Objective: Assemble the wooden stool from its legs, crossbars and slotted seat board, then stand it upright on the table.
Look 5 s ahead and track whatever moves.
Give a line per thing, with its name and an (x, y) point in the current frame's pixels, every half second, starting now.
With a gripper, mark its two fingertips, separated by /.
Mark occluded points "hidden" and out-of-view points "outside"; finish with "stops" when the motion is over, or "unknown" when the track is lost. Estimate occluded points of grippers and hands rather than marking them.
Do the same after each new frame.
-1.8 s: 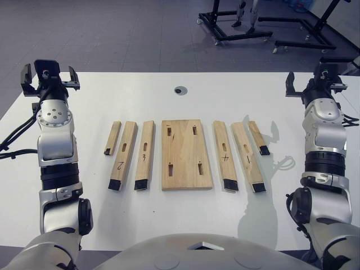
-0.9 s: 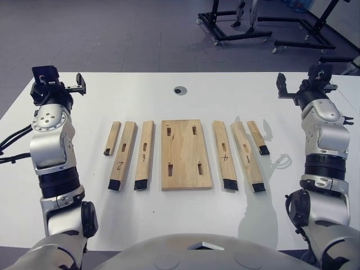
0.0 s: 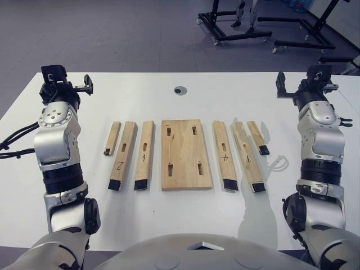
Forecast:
short wooden crossbar: (259, 138) (259, 138) (259, 138) (258, 138) (258, 137) (263, 128) (268, 67) (181, 80) (172, 80) (168, 79) (164, 79)
left gripper: (47, 80)/(87, 75) (44, 86)/(84, 79) (41, 91)/(80, 83) (39, 102)/(78, 94) (42, 112)/(78, 101) (64, 113)/(89, 96) (109, 88)/(118, 68) (163, 65)/(173, 40) (165, 69)/(176, 46) (162, 72)/(172, 49) (160, 72)/(168, 57)
right gripper: (281, 71)/(321, 70) (276, 81)/(315, 78) (271, 91)/(309, 86) (260, 118)/(289, 114) (252, 138)/(273, 135) (258, 131)/(272, 128) (264, 73)/(277, 70) (182, 90)/(190, 82) (171, 87)/(180, 79) (168, 87)/(176, 80) (166, 90)/(175, 82)

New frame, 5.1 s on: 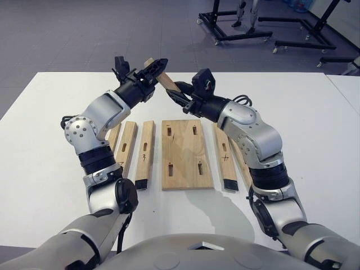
short wooden crossbar: (164, 79) (162, 80) (132, 96) (110, 115) (107, 134) (110, 133) (111, 133) (112, 133) (113, 134) (114, 135) (111, 136)
short wooden crossbar: (112, 138) (112, 138) (112, 138) (112, 138) (112, 138) (112, 138) (112, 138) (112, 138) (109, 139) (105, 141) (96, 142)
left gripper: (159, 71)/(168, 59) (159, 73)/(164, 67) (129, 88)/(136, 83) (105, 106)/(114, 102) (101, 123)/(109, 120) (103, 123)/(111, 119) (104, 123)/(112, 120) (105, 123)/(112, 120) (107, 125)/(115, 121) (110, 126)/(119, 123) (108, 133)/(122, 130)
right gripper: (166, 90)/(174, 82) (165, 91)/(174, 83) (191, 91)/(208, 80) (211, 92)/(236, 80) (205, 97)/(230, 85) (201, 100)/(225, 87) (200, 101)/(224, 89) (199, 101)/(223, 89) (196, 103)/(220, 91) (193, 105)/(217, 93) (192, 106)/(215, 95)

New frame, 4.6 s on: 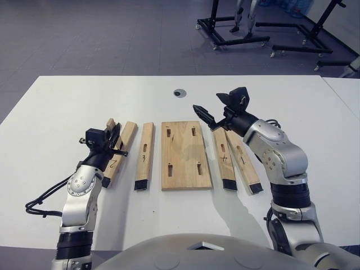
short wooden crossbar: (114, 136) (110, 136) (106, 136) (108, 135) stops
short wooden crossbar: (105, 142) (94, 141) (84, 141) stops
left gripper: (110, 127)/(120, 123) (107, 135)/(122, 132) (103, 143)/(124, 141) (102, 118)/(120, 117) (101, 92)/(116, 93) (97, 69)/(111, 69) (89, 48)/(104, 48) (84, 35)/(99, 34) (91, 57)/(105, 57) (107, 85)/(119, 85) (104, 88)/(115, 88)

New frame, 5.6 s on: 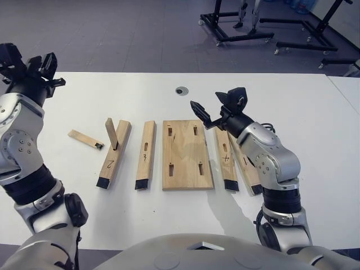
short wooden crossbar: (112, 134) (112, 134) (112, 134) (112, 134) (112, 134) (112, 134) (112, 135) (107, 133) (111, 72) (119, 40) (136, 52)
wooden leg marked 2: (114, 155) (114, 155) (114, 155) (114, 155) (114, 155) (114, 155) (114, 155) (114, 153) (137, 92) (161, 56) (176, 68)
left gripper: (40, 56)/(53, 53) (58, 76)/(77, 74) (73, 99)/(93, 100) (88, 122)/(106, 128) (102, 146)/(119, 156) (105, 159)/(118, 167) (107, 161)/(121, 166) (107, 159)/(119, 161) (128, 108)/(139, 109) (149, 85)/(158, 88) (159, 96)/(167, 102)
right gripper: (190, 101)/(215, 92) (209, 103)/(236, 98) (211, 105)/(238, 100) (210, 107)/(237, 102) (208, 108)/(235, 104) (205, 110)/(231, 105) (204, 110)/(231, 104) (204, 109)/(230, 103) (217, 67)/(232, 70) (221, 12)/(215, 32) (191, 18)/(184, 42)

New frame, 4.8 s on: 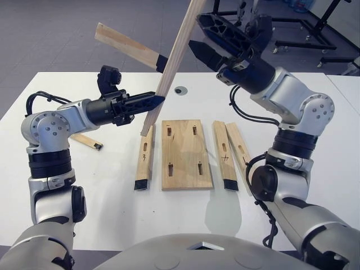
short wooden crossbar: (132, 48) (141, 56) (145, 58) (151, 44) (155, 34) (155, 42) (162, 50) (167, 47) (170, 49) (183, 48) (208, 55)
wooden leg marked 2: (173, 64) (181, 75) (183, 77) (185, 71) (189, 66) (189, 70) (193, 73) (200, 65) (205, 62) (217, 57) (235, 62)
left gripper: (156, 93)/(165, 98) (163, 101)/(171, 107) (165, 102)/(173, 109) (162, 95)/(170, 99) (160, 88)/(169, 89) (165, 94)/(174, 98) (152, 81)/(163, 82) (139, 87)/(159, 96) (123, 81)/(150, 93) (115, 80)/(144, 92) (131, 108)/(158, 120)
right gripper: (197, 17)/(189, 42) (181, 20)/(177, 42) (178, 38)/(177, 48) (185, 34)/(183, 44) (191, 29)/(188, 38) (189, 34)/(188, 43) (192, 42)/(192, 50) (194, 37)/(196, 43) (194, 36)/(198, 41) (205, 35)/(211, 36) (223, 49)/(233, 43)

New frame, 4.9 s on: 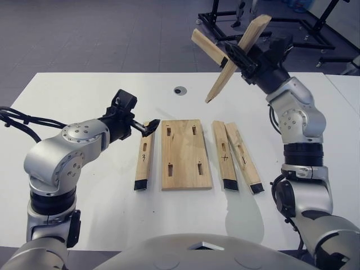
short wooden crossbar: (210, 48) (197, 80) (191, 97) (190, 88) (180, 81) (174, 74) (185, 69) (194, 75) (196, 86) (191, 91) (185, 95)
wooden leg marked 2: (237, 57) (227, 83) (221, 96) (220, 91) (213, 82) (209, 76) (219, 72) (227, 78) (226, 89) (219, 94) (214, 96)
left gripper: (132, 107)/(160, 120) (126, 109)/(153, 119) (130, 116)/(155, 128) (135, 139)/(160, 155) (141, 147)/(166, 163) (143, 153)/(168, 169) (139, 131)/(163, 147) (134, 116)/(156, 132) (129, 118)/(151, 133) (132, 120)/(154, 136) (134, 125)/(155, 140)
right gripper: (224, 43)/(237, 37) (216, 73)/(219, 64) (211, 91)/(211, 80) (211, 83)/(212, 73) (202, 75)/(203, 64) (198, 68)/(198, 57) (210, 63)/(210, 52) (218, 69)/(218, 58) (217, 80)/(218, 71) (210, 86)/(212, 76) (204, 91)/(205, 80)

